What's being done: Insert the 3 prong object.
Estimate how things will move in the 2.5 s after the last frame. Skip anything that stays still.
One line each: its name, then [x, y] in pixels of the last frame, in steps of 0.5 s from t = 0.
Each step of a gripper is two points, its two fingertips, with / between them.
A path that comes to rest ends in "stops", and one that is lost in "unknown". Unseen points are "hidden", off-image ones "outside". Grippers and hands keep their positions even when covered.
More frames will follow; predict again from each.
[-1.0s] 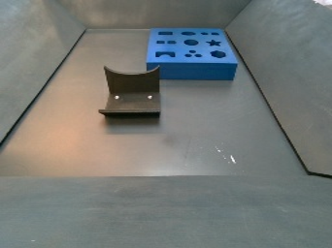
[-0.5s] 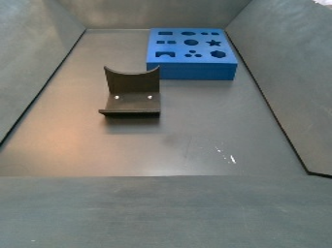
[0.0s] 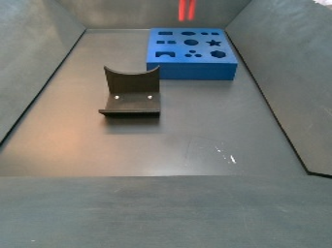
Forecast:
red three-prong peg: [187, 1] [190, 16] [192, 22] [192, 27] [193, 33] [193, 37]
robot gripper: outside [180, 9]/[203, 15] [184, 16]/[204, 21] [184, 23]/[205, 29] [184, 30]/[205, 36] [185, 35]/[206, 42]

